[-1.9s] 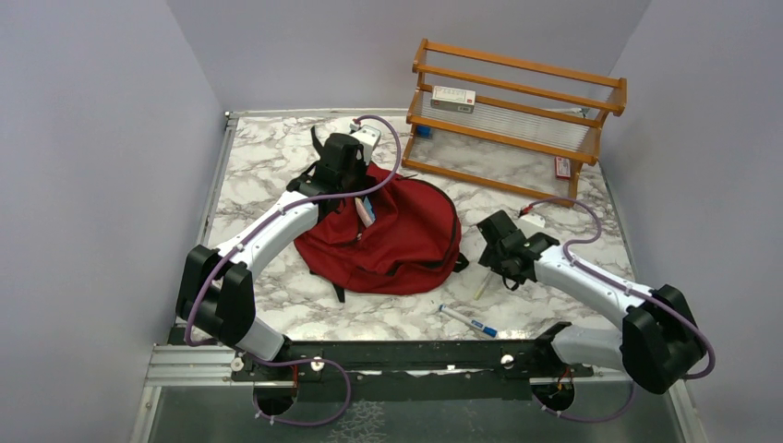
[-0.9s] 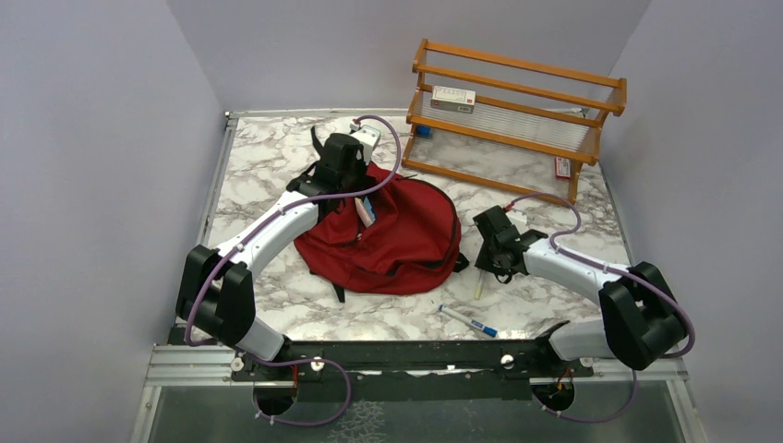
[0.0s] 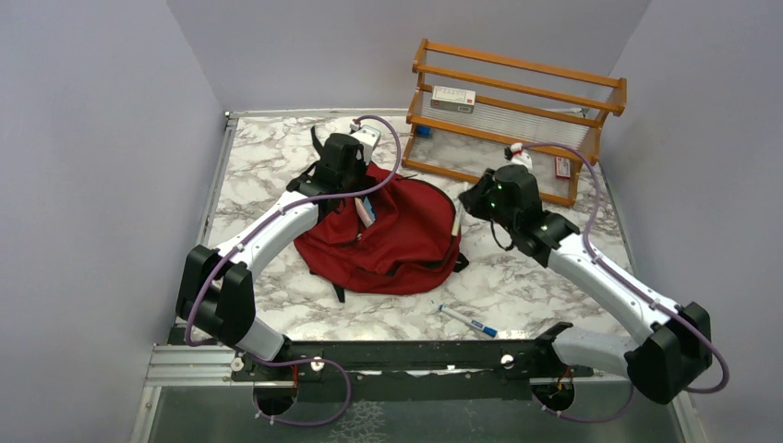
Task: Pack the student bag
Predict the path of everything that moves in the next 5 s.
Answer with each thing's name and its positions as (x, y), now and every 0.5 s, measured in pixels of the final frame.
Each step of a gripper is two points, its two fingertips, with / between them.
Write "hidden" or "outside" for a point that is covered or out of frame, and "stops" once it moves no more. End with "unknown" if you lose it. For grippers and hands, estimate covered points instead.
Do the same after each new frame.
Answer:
pale yellow pen: (459, 215) (395, 200) (372, 194) (366, 198) (363, 205) stops
white marker with blue cap: (467, 321) (467, 321) (467, 321) (467, 321) (467, 321) (467, 321) (467, 321) (467, 321) (462, 333) (453, 354) (453, 354)
robot's right gripper: (462, 197)/(464, 197) (388, 186)/(390, 186) (371, 180)/(373, 179) (361, 190)/(363, 190) (363, 196)/(372, 194) (396, 199)/(406, 196) (444, 263)/(462, 258) (450, 305)/(469, 298) (446, 323)/(464, 316) (446, 321)/(462, 315) (433, 338)/(447, 327)

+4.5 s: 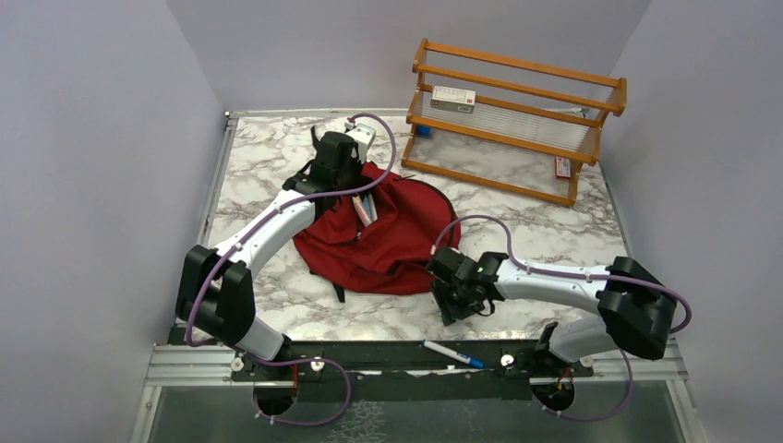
white marker with blue cap: (453, 354) (453, 354) (453, 354) (439, 307) (426, 260) (394, 221) (370, 202) (365, 204) (369, 199) (367, 206) hidden
robot's right gripper: (446, 321)/(462, 315) (433, 337)/(448, 327) (434, 352)/(447, 340) (441, 330)/(444, 328) (427, 245)/(430, 245) (394, 185)/(397, 186) (372, 187)/(375, 187) (364, 190)/(366, 190) (376, 182)/(379, 183) (359, 196)/(362, 196) (353, 206)/(367, 207)

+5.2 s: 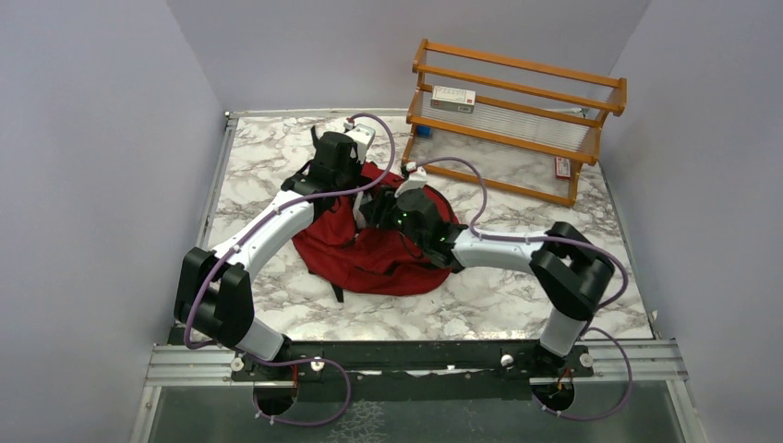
robot's left gripper: (351, 178)/(351, 178) (382, 186)/(382, 186) (391, 197)/(404, 204) (336, 184)/(357, 187) (309, 230)/(326, 227) (310, 230)/(321, 227) (303, 227)/(320, 222) (295, 226)/(313, 221) stops
robot's right gripper: (361, 207)/(376, 207) (396, 202)/(412, 202) (420, 223)/(437, 222) (409, 230)/(427, 223) (399, 232)/(414, 225) (384, 236)/(397, 222) (360, 259)/(359, 244) (344, 266)/(339, 254) (347, 262)/(341, 252) (348, 259)/(343, 252) (347, 251)/(346, 249)

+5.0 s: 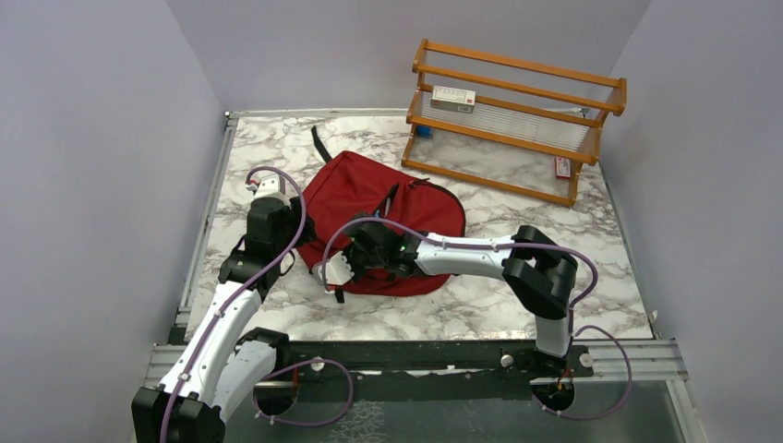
robot's left gripper: (294, 225)/(312, 221) (294, 225)/(312, 221) (310, 219)/(334, 217) (332, 211)/(354, 218) (367, 216)/(388, 231) (352, 212)/(377, 219) (361, 217)/(387, 223) (367, 227)/(372, 228) (361, 238)/(362, 238) (351, 249)/(352, 249) (341, 253)/(342, 253)
robot's right gripper: (347, 251)/(346, 249) (343, 245)/(343, 245) (353, 222)/(353, 222) (372, 191)/(372, 191) (368, 188)/(368, 188) (363, 195)/(363, 195) (361, 197)/(361, 197) (363, 201)/(363, 201) (374, 195)/(374, 195) (397, 175)/(397, 175) (396, 180)/(396, 180)

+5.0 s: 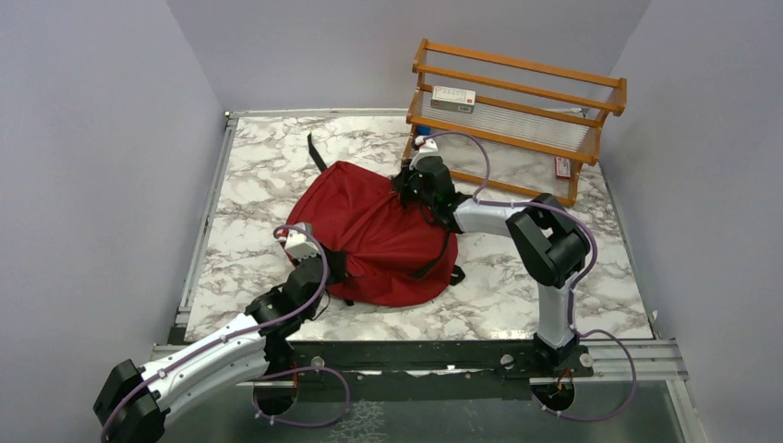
red backpack: (373, 235) (369, 236) (368, 235) (367, 234) (371, 201) (351, 184) (354, 196) (365, 211) stops
robot's left gripper: (341, 253)/(342, 253) (339, 255)/(340, 255) (343, 252)/(344, 252) (347, 242)/(348, 242) (327, 179)/(328, 179) (304, 156)/(305, 156) (320, 182)/(321, 182) (329, 215)/(348, 214) (298, 181)/(334, 181) (284, 207)/(321, 204) (276, 210)/(314, 206)
robot's right gripper: (396, 180)/(396, 180) (425, 167)/(442, 166) (439, 226)/(460, 230) (431, 223)/(432, 223) (409, 141)/(409, 141) (382, 124)/(383, 124) (400, 157)/(400, 157) (434, 199)/(442, 198) (465, 203)/(485, 201) (491, 211)/(526, 209) (502, 216)/(539, 214)

